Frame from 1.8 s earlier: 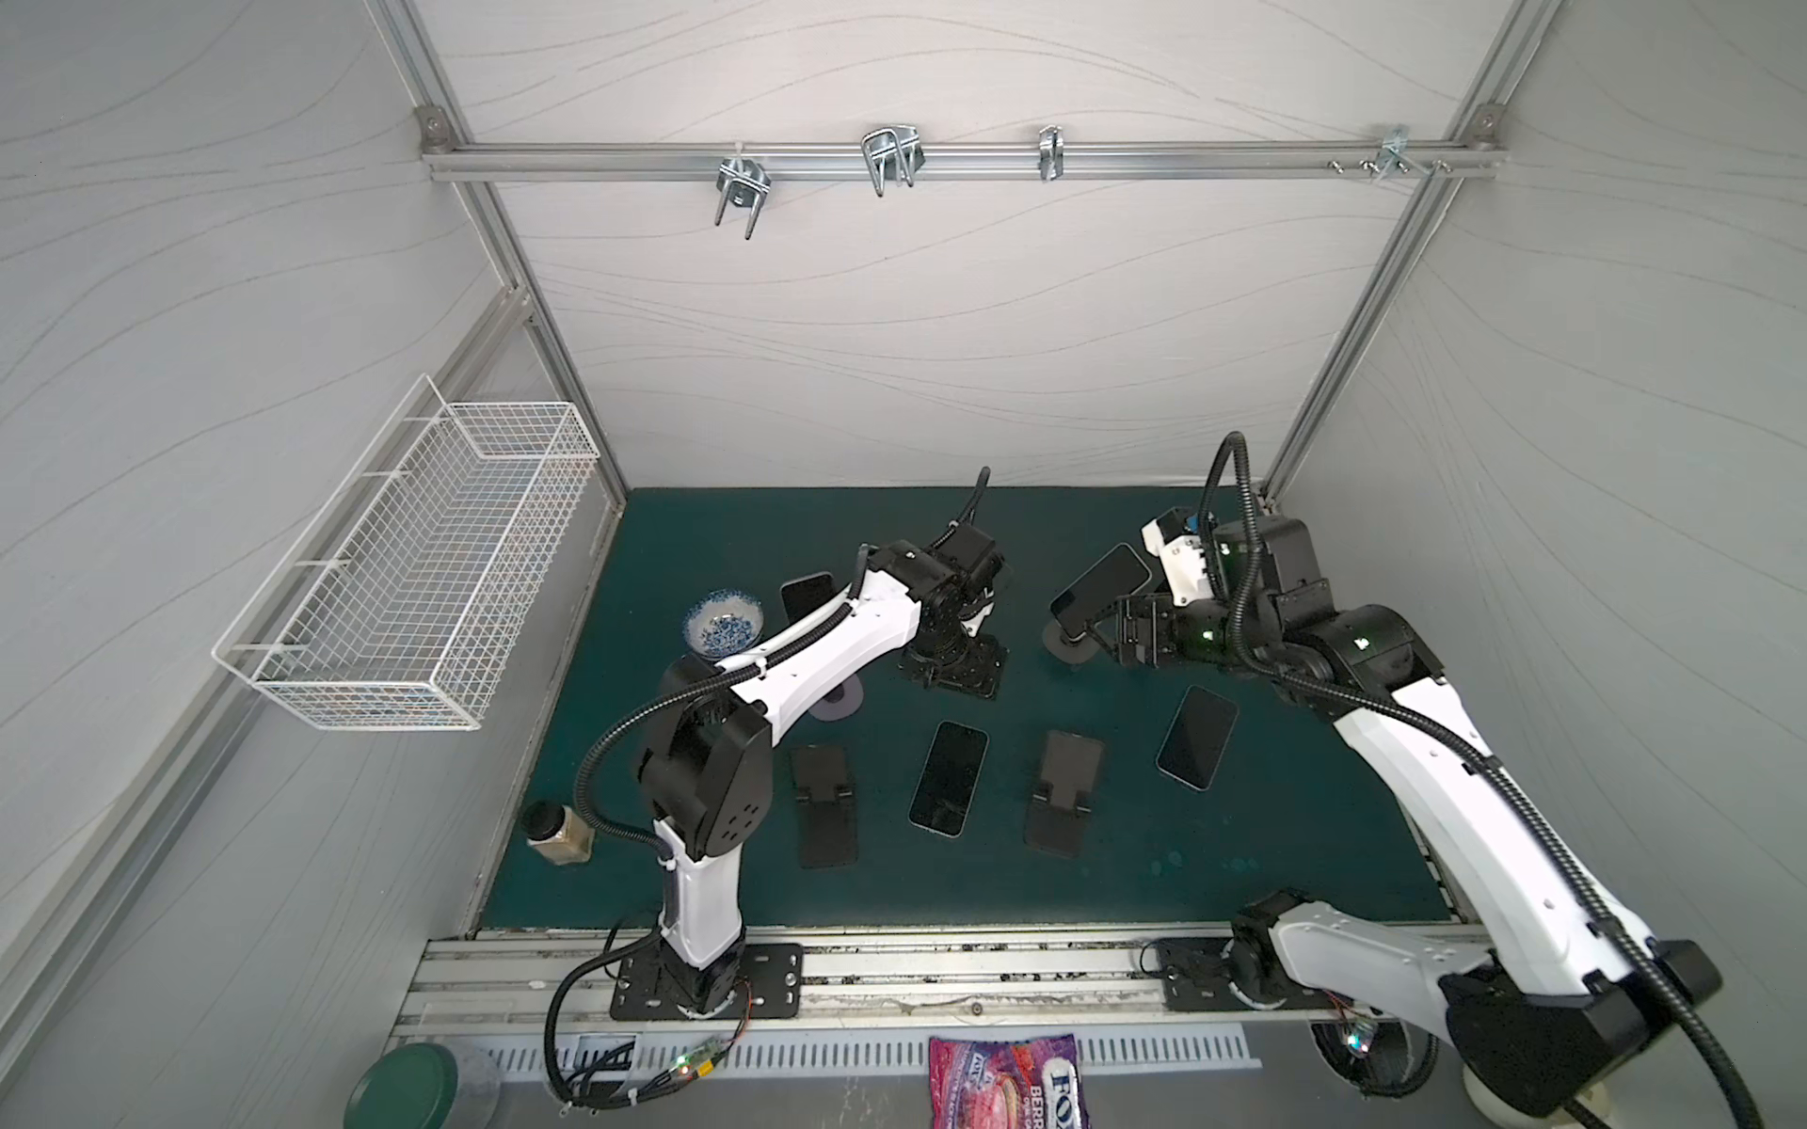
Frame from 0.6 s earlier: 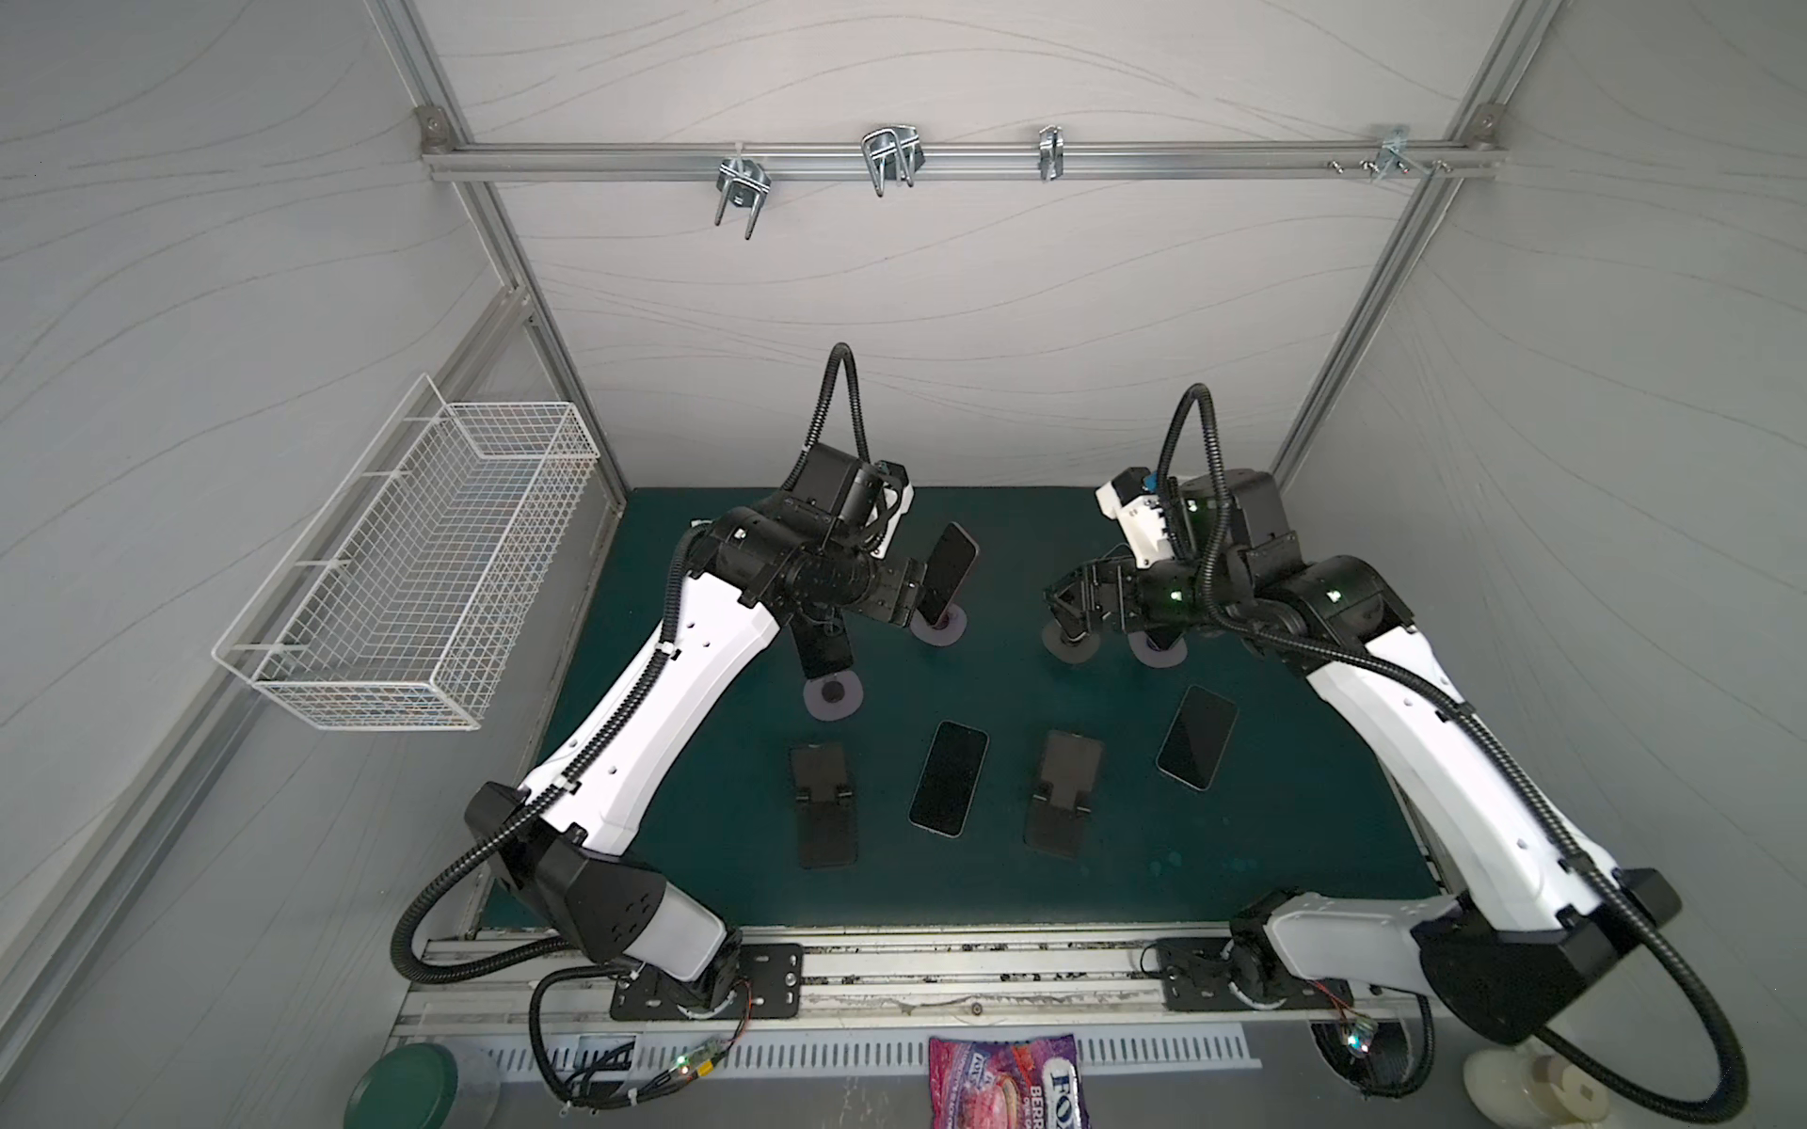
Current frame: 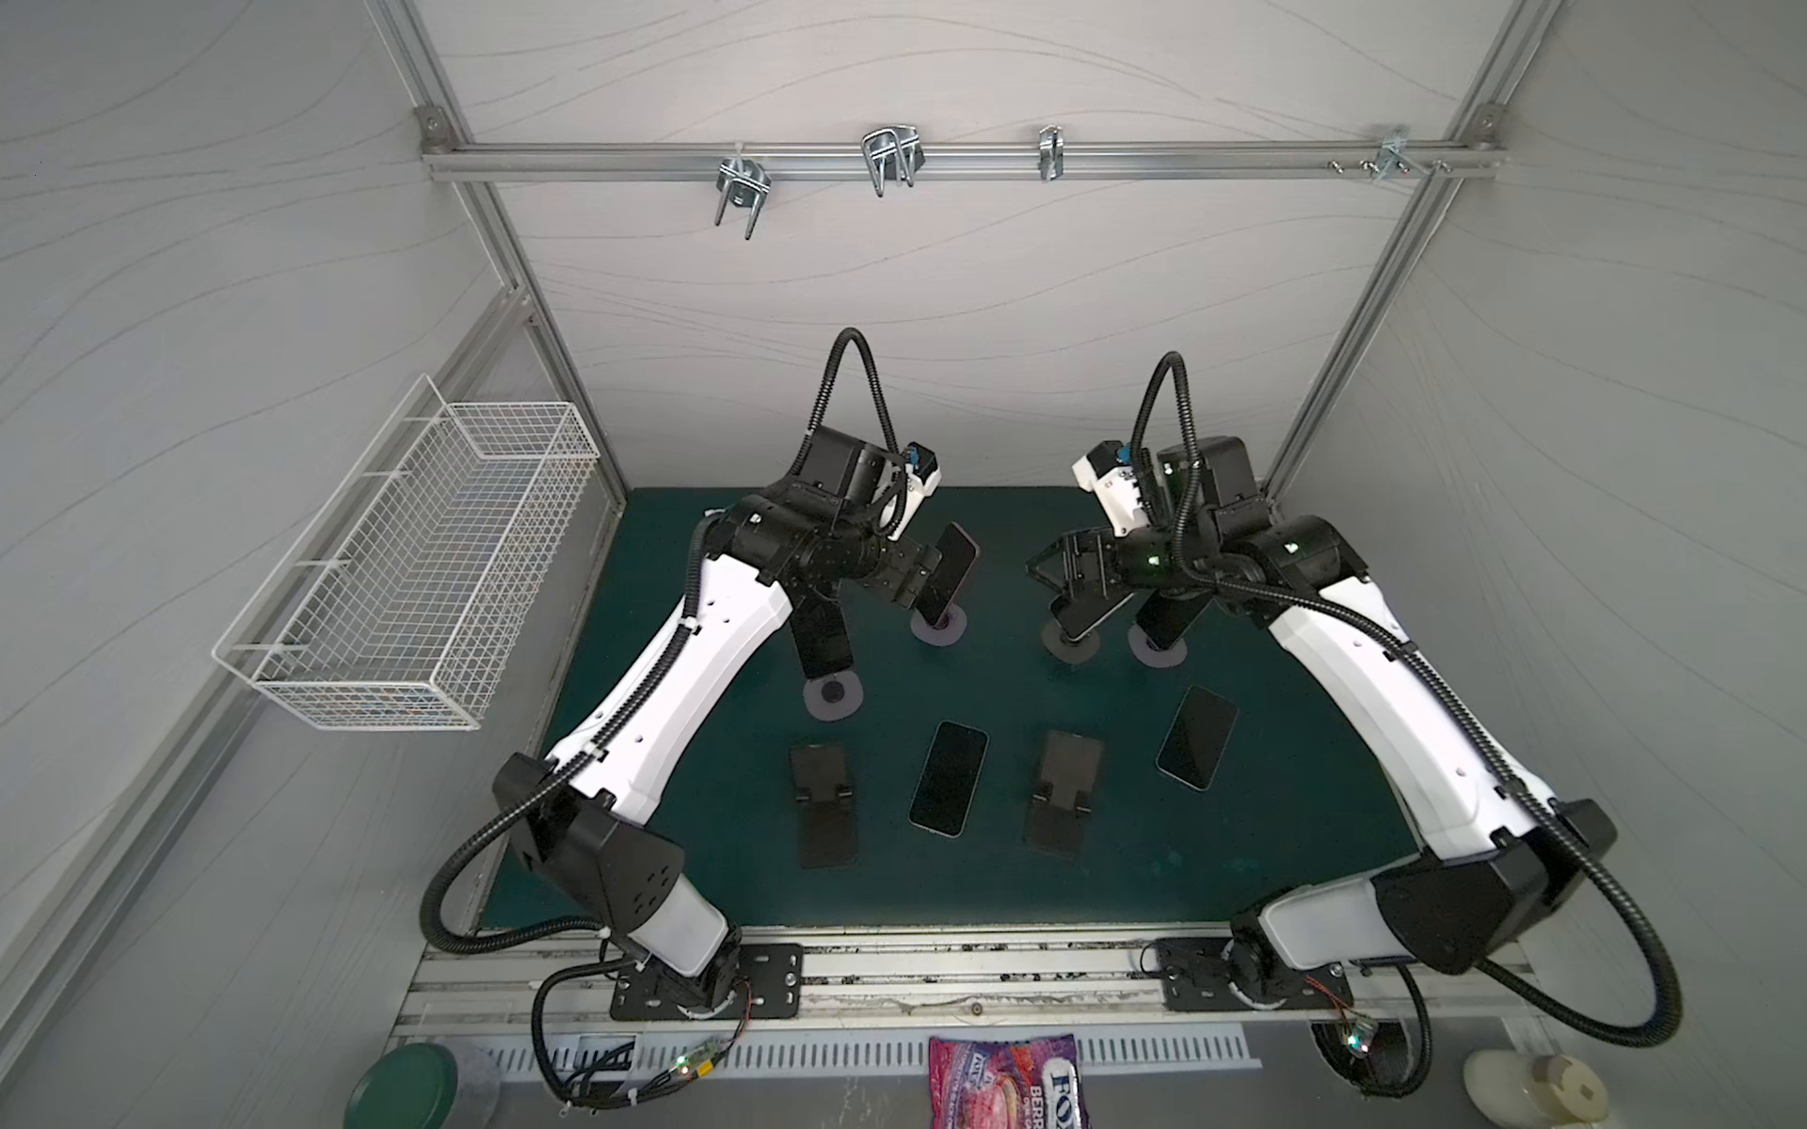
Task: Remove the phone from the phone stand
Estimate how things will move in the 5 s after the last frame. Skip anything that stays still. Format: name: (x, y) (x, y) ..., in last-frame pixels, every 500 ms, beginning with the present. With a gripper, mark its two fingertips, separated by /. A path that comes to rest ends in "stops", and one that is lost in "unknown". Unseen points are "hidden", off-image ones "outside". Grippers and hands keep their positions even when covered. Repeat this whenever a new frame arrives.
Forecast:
left gripper: (881, 576)/(926, 593) (902, 564)/(946, 580) (915, 553)/(956, 564) (907, 545)/(946, 544) stops
right gripper: (1028, 564)/(1042, 584) (1021, 561)/(1035, 581) (1014, 566)/(1028, 584) (1005, 590)/(1017, 604) (991, 605)/(1004, 619) (977, 620)/(990, 634) (972, 632)/(985, 645) (975, 634)/(986, 645) (966, 631)/(977, 642) (953, 627)/(965, 638) (946, 620)/(957, 632)

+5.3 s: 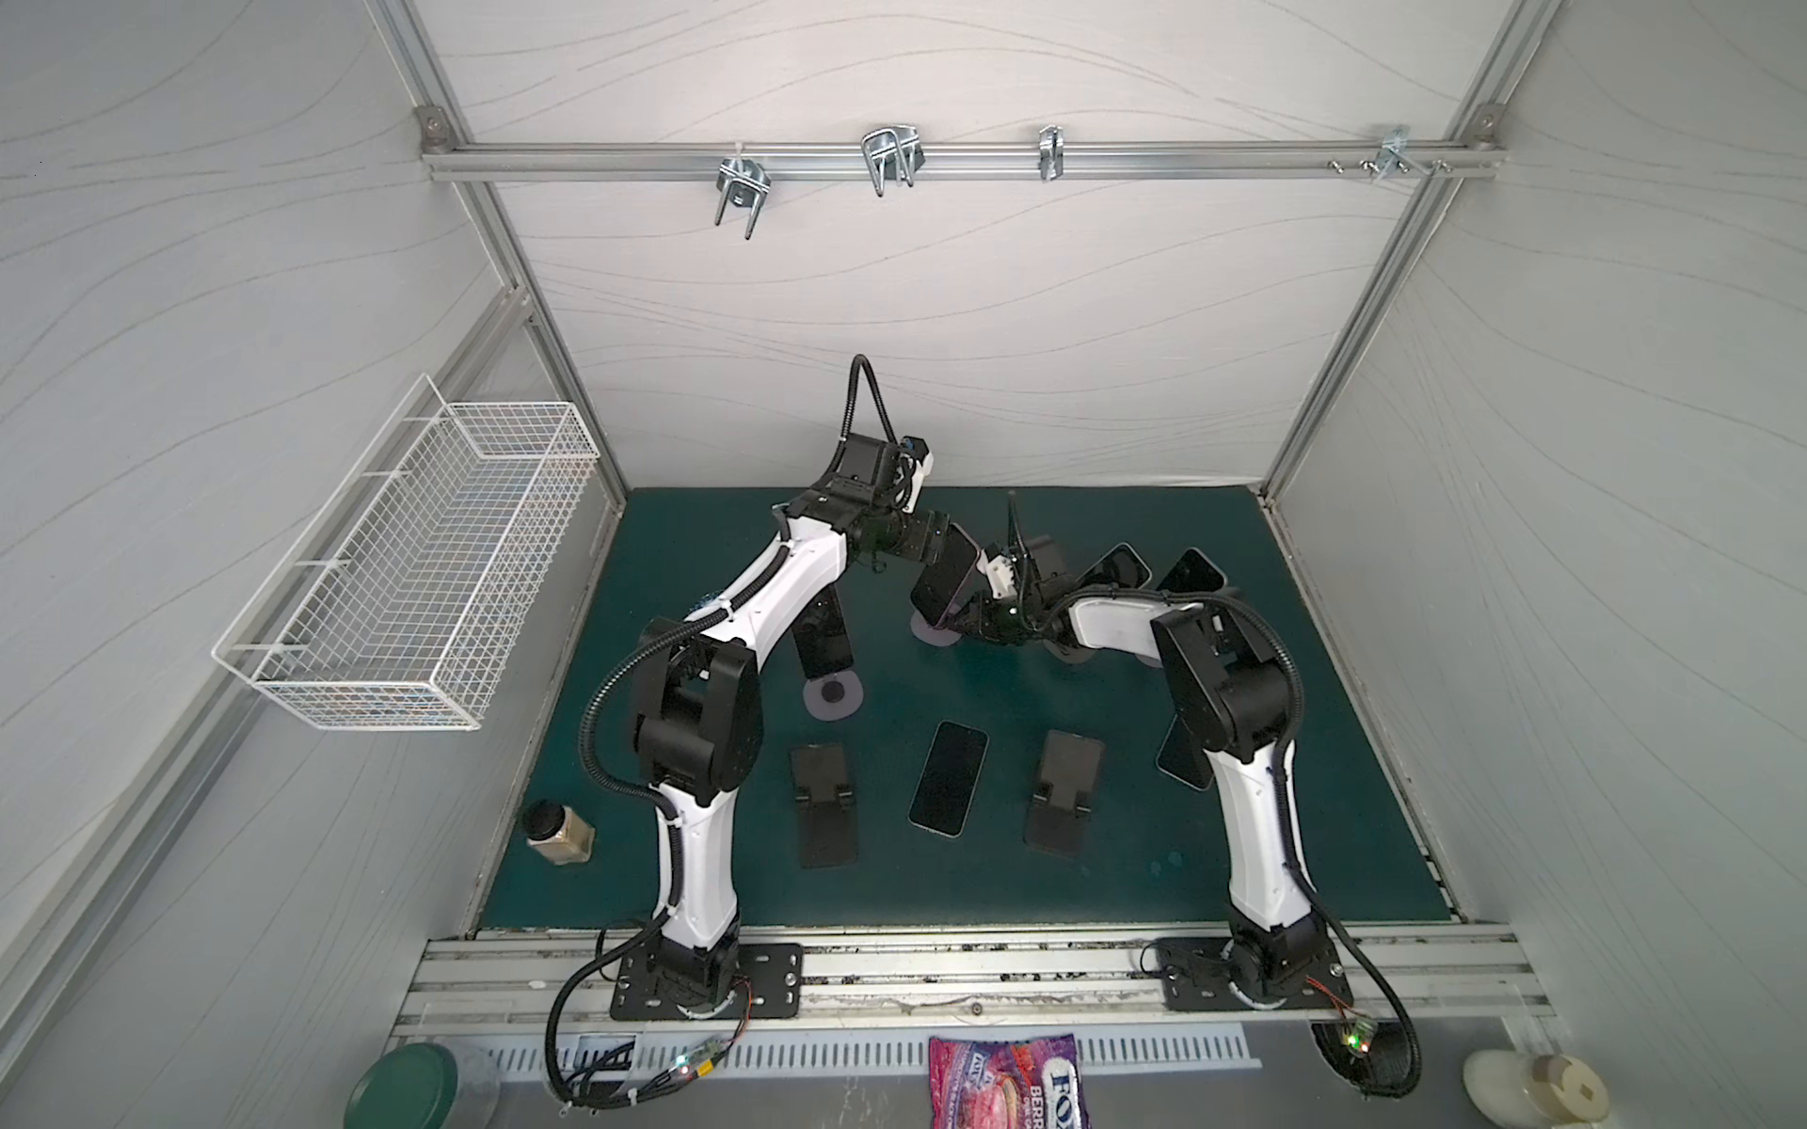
left gripper: (915, 548)/(949, 536) (915, 548)/(949, 536) (915, 548)/(949, 536) (914, 548)/(948, 537) (911, 551)/(945, 539) (909, 553)/(943, 539) (908, 553)/(942, 540) (901, 553)/(937, 541) (901, 551)/(940, 539) (914, 555)/(958, 547) (922, 568)/(975, 563)
right gripper: (946, 618)/(957, 629) (949, 615)/(960, 627) (952, 612)/(963, 624) (954, 609)/(963, 620) (954, 606)/(963, 617) (955, 601)/(963, 612) (959, 597)/(968, 608) (975, 578)/(983, 589) (1012, 523)/(1020, 534) (1054, 482)/(1061, 493) (1075, 462)/(1080, 473)

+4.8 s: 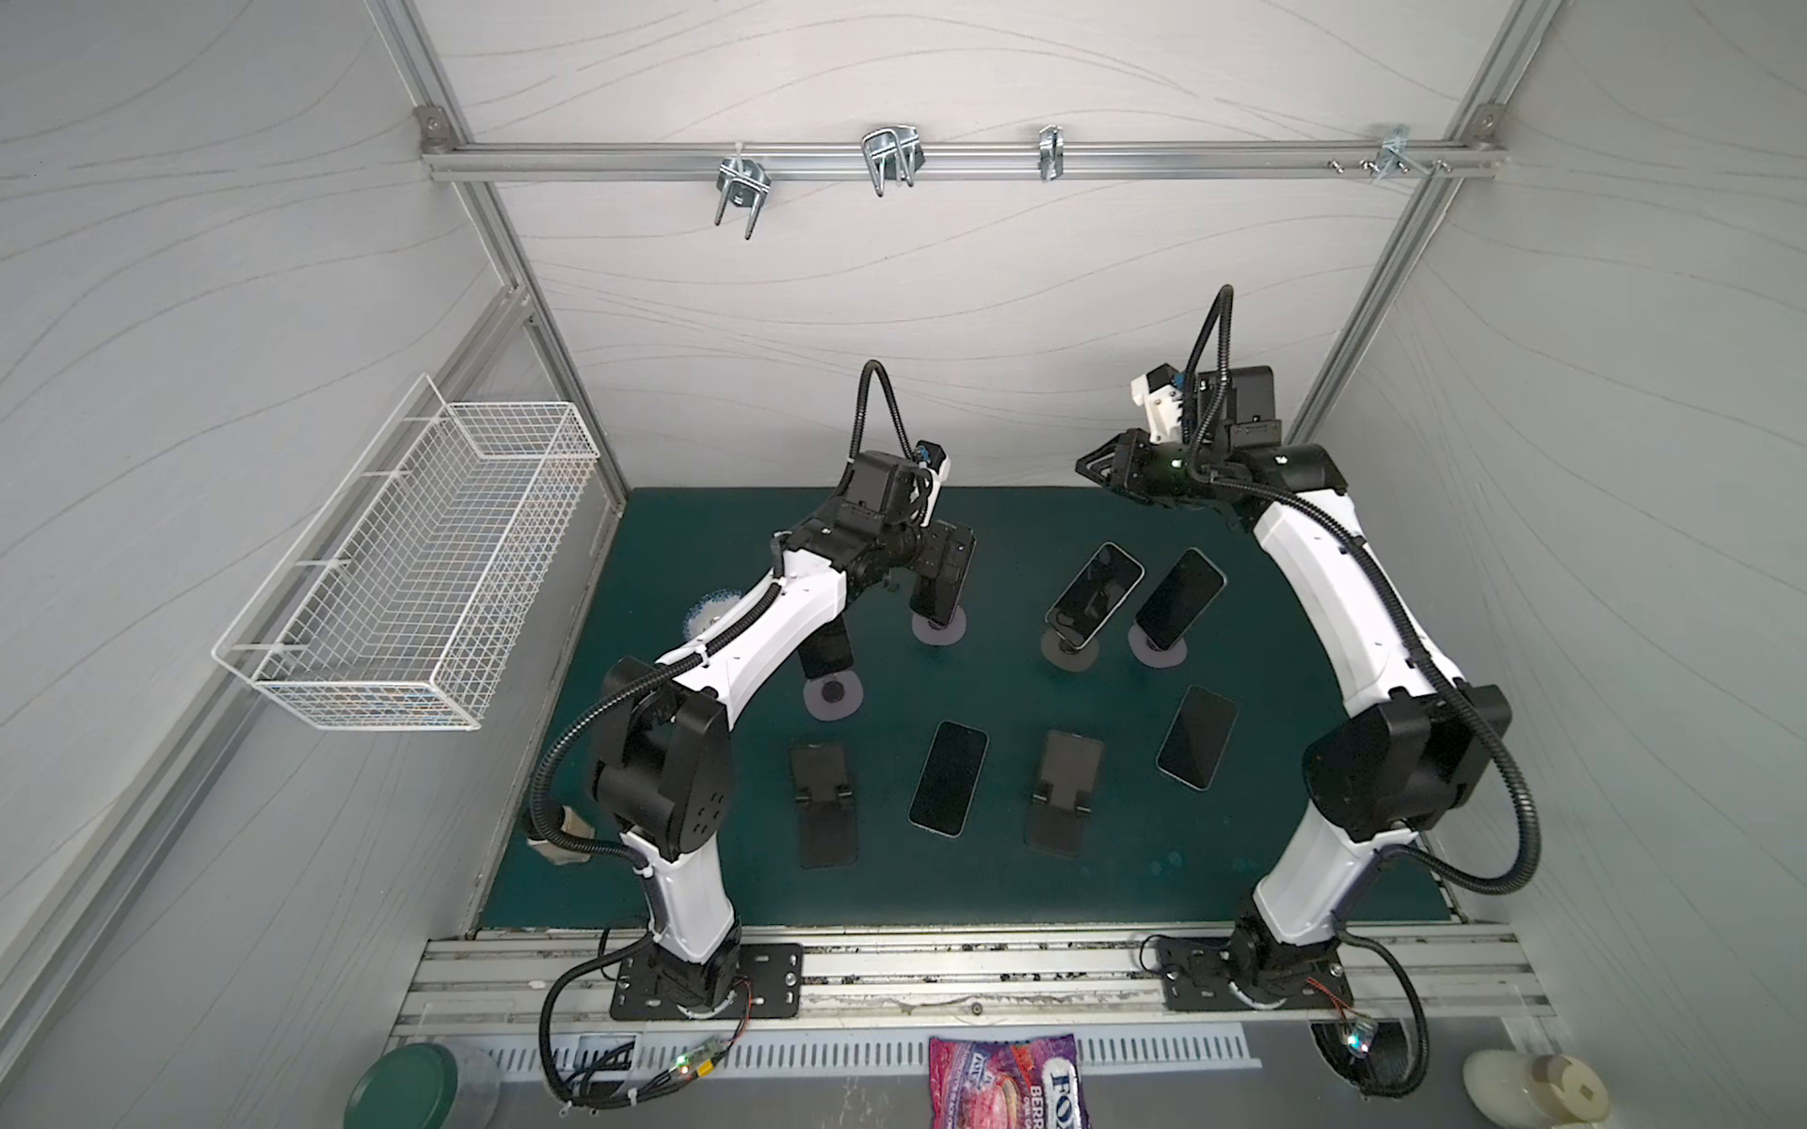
black smartphone: (943, 573) (943, 573) (945, 575) (946, 576) (946, 576) (943, 576) (943, 567) (946, 533) (928, 535) (906, 558) (902, 608)
left gripper: (920, 567)/(971, 559) (923, 570)/(980, 570) (923, 572)/(977, 577) (921, 573)/(977, 581) (920, 571)/(975, 579) (918, 567)/(971, 573) (918, 559)/(971, 564) (920, 522)/(974, 525) (899, 526)/(956, 529) (874, 546)/(937, 549) (869, 595)/(934, 598)

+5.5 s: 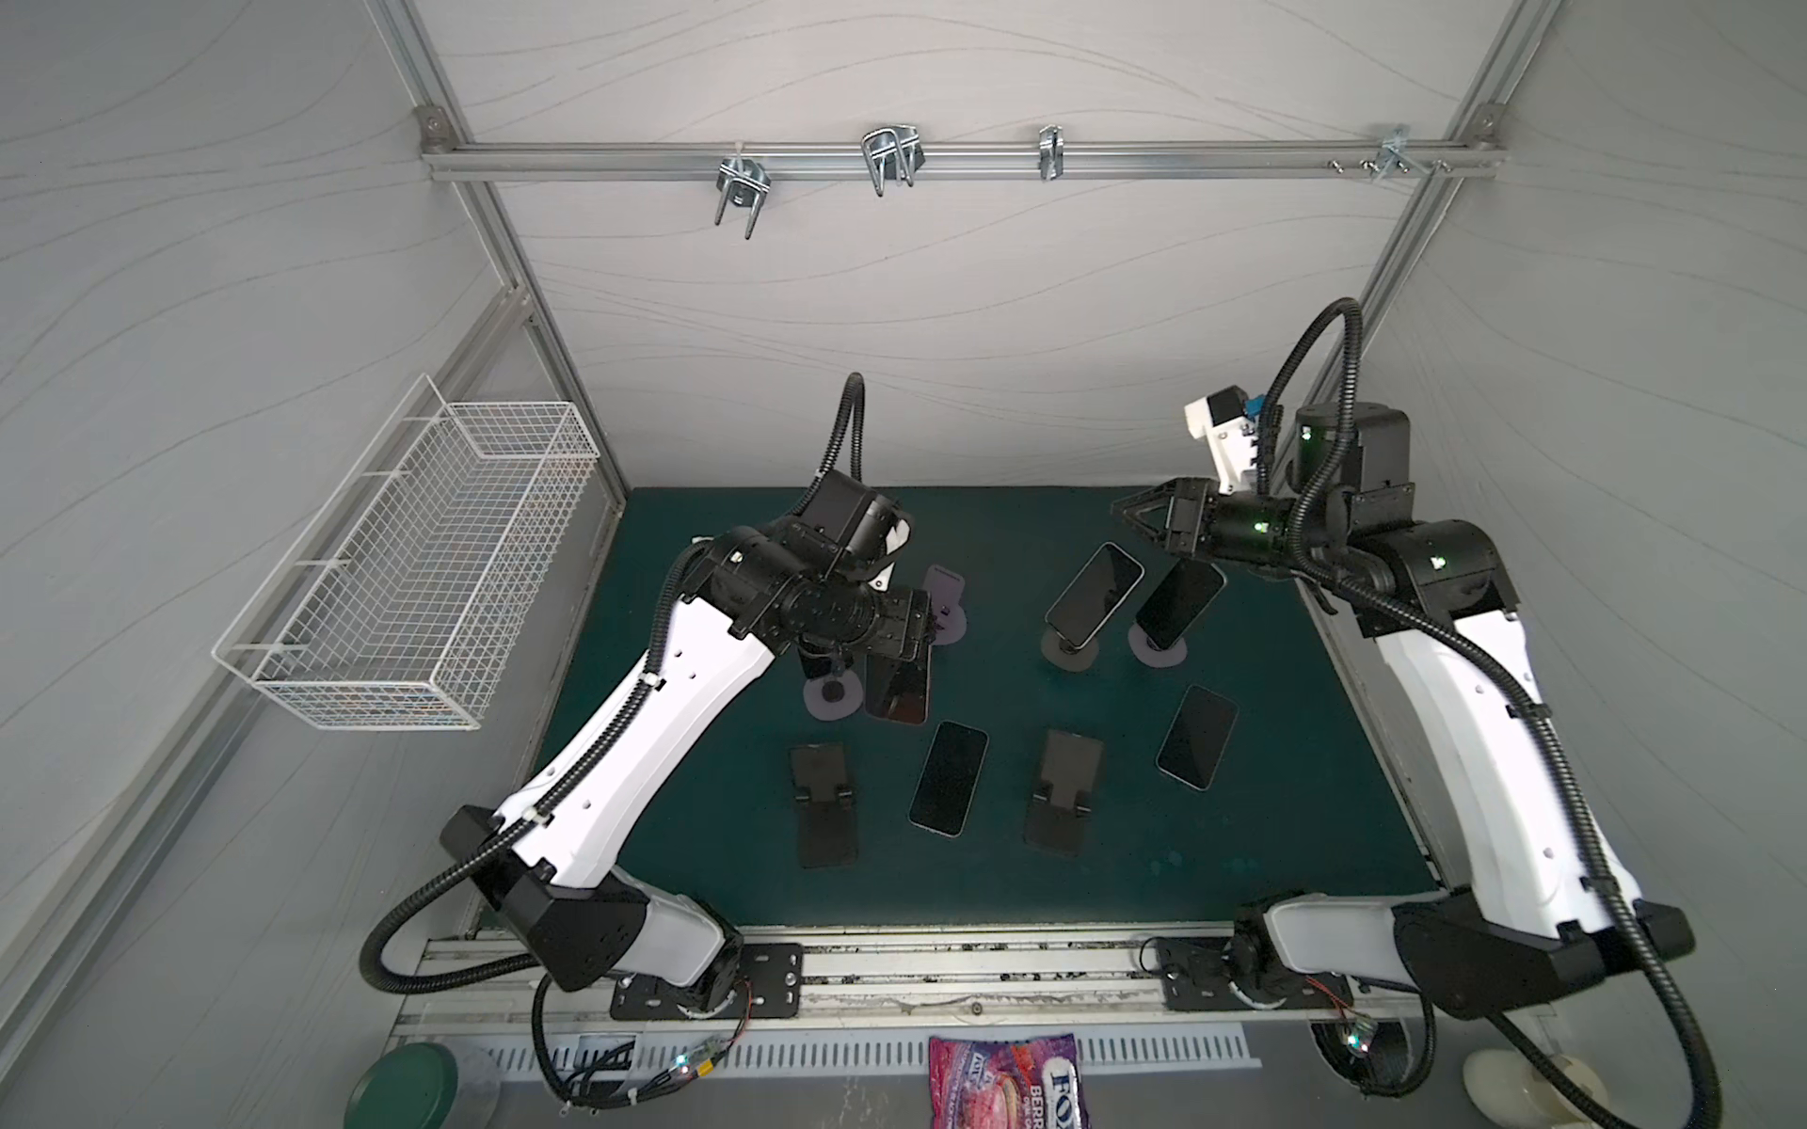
black smartphone: (898, 658) (863, 669) (829, 681) (764, 704) (711, 730) (730, 748) stops
left gripper: (864, 644)/(932, 646) (829, 651)/(898, 651) (795, 659)/(865, 657) (728, 680)/(800, 675) (676, 704)/(747, 696) (696, 719)/(764, 713) (699, 724)/(767, 718) (697, 718)/(771, 712) (690, 683)/(767, 673) (683, 650)/(756, 636) (704, 622)/(771, 611)
right gripper: (1112, 508)/(1121, 522) (1114, 513)/(1122, 527) (1115, 518)/(1124, 532) (1079, 545)/(1087, 557) (1042, 569)/(1050, 581) (1041, 565)/(1049, 576) (1033, 555)/(1042, 566) (1028, 546)/(1036, 557) (1036, 533)/(1044, 545) (1045, 525)/(1054, 538) (1058, 535)/(1068, 549)

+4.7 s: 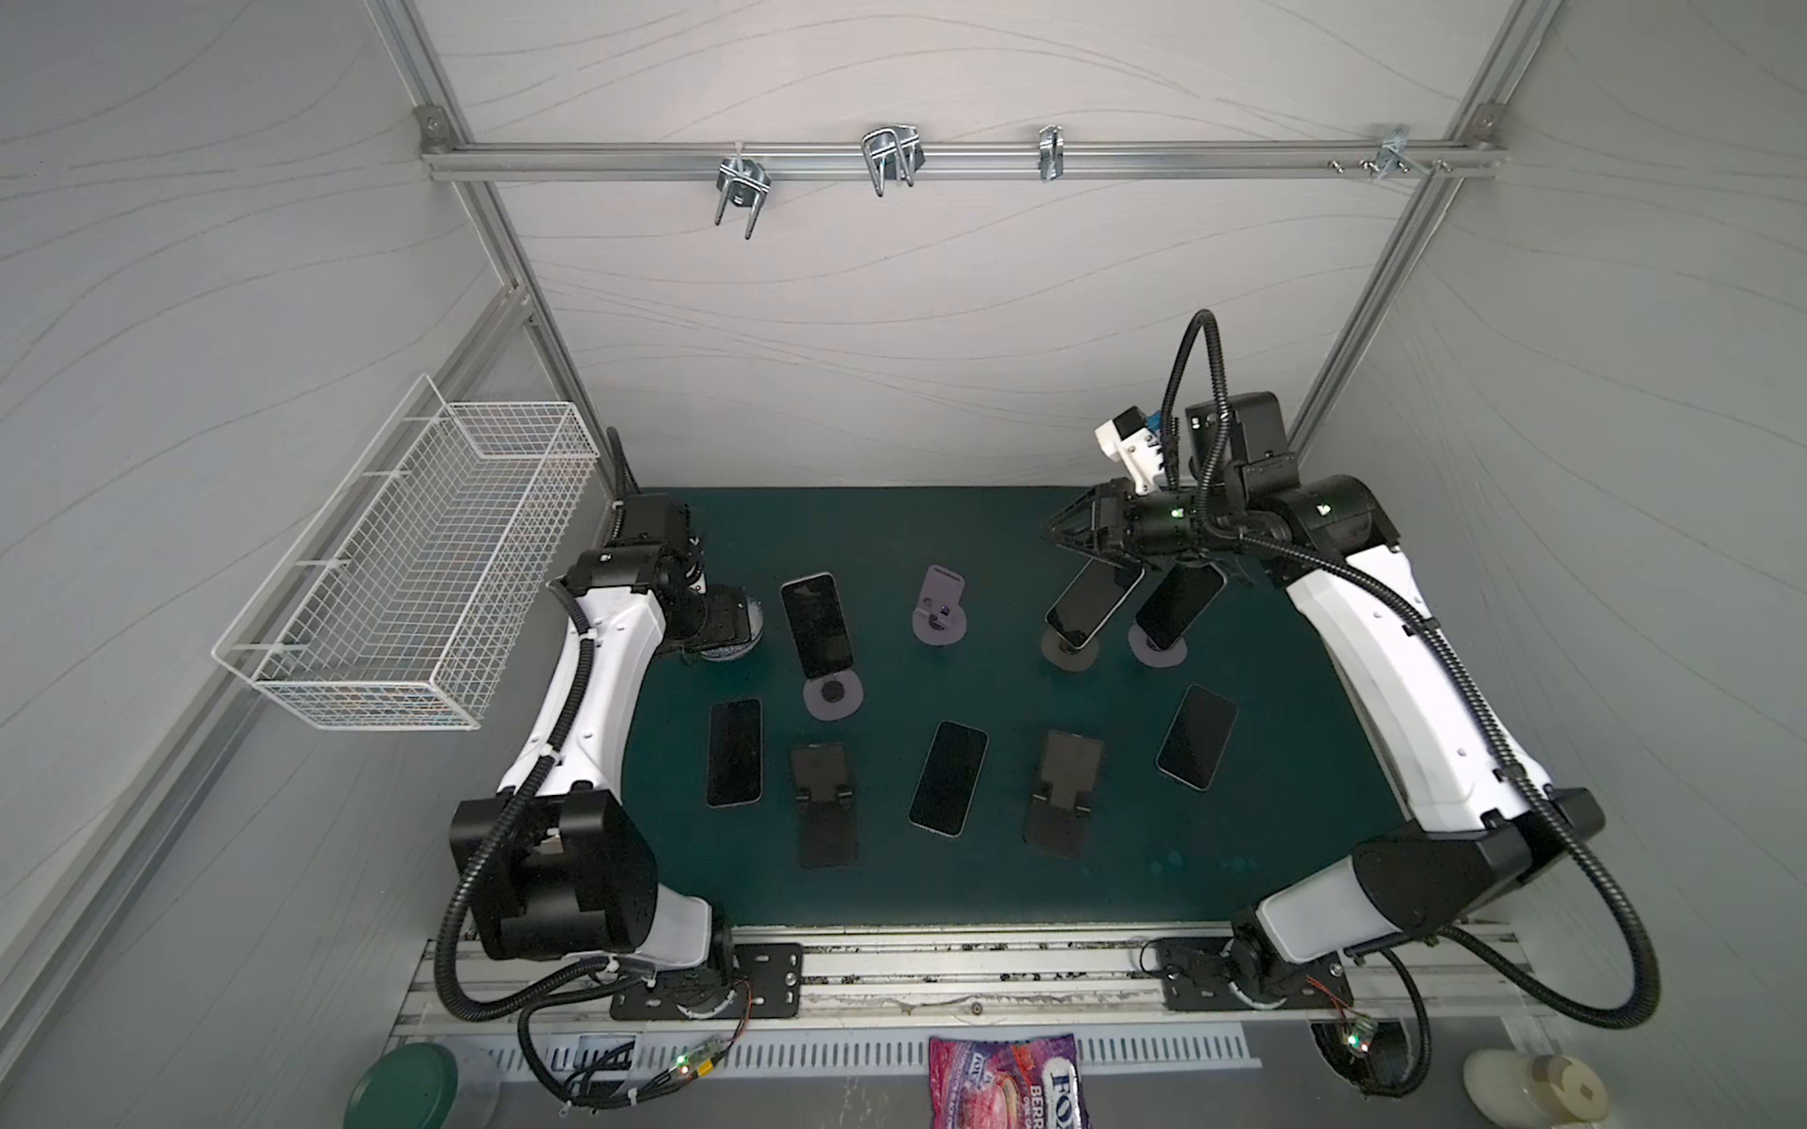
left gripper: (681, 644)/(751, 629) (720, 607)/(785, 598) (818, 615)/(883, 612) (828, 634)/(893, 628) (791, 647)/(856, 632) (777, 637)/(839, 619) (786, 633)/(846, 613) (791, 623)/(853, 603) stops
right gripper: (1048, 525)/(1056, 539) (1065, 542)/(1076, 556) (1079, 547)/(1090, 564) (1067, 557)/(1080, 574) (1045, 568)/(1058, 584) (1033, 576)/(1044, 589) (1027, 584)/(1038, 596) (1023, 585)/(1034, 596) (1015, 586)/(1027, 597) (1010, 581)/(1021, 592) (1005, 576)/(1016, 587)

